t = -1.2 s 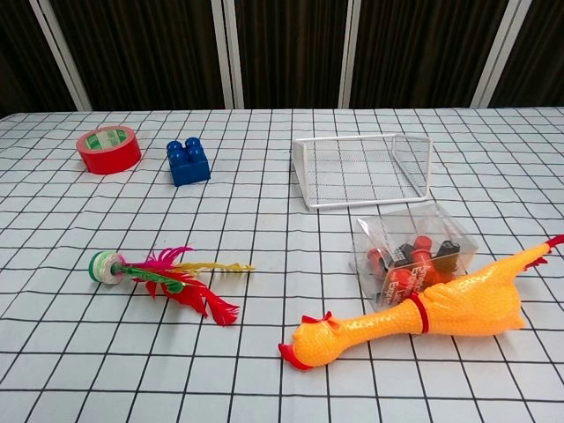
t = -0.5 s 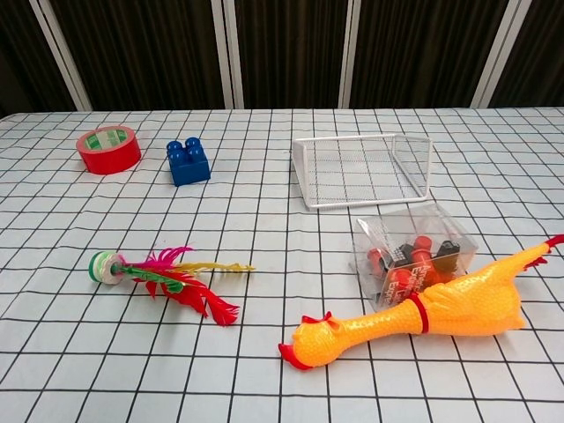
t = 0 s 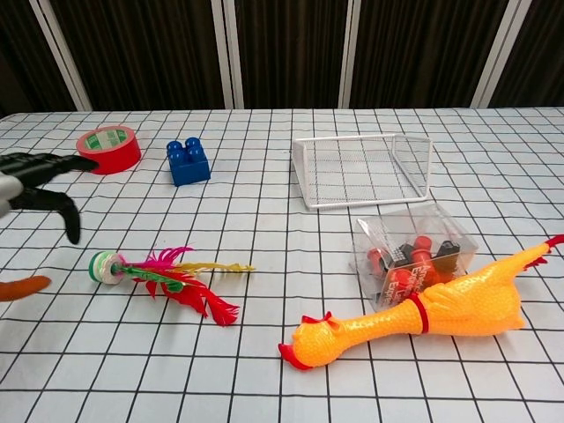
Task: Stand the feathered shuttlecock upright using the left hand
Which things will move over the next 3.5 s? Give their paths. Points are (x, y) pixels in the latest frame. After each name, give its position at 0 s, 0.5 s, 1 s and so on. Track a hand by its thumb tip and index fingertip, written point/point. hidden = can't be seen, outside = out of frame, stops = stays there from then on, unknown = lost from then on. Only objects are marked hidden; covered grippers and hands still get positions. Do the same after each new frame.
multicolored feathered shuttlecock: (167, 280) (167, 280) (168, 279) (171, 276) (171, 253) (144, 207) (142, 215) (132, 221)
left robot hand: (49, 281)/(75, 242) (153, 286)/(164, 265) (166, 286)/(170, 275) (167, 278)/(167, 274) (155, 238)/(156, 228) (120, 208)/(121, 197) (119, 224)/(120, 201) (67, 227)/(91, 112)

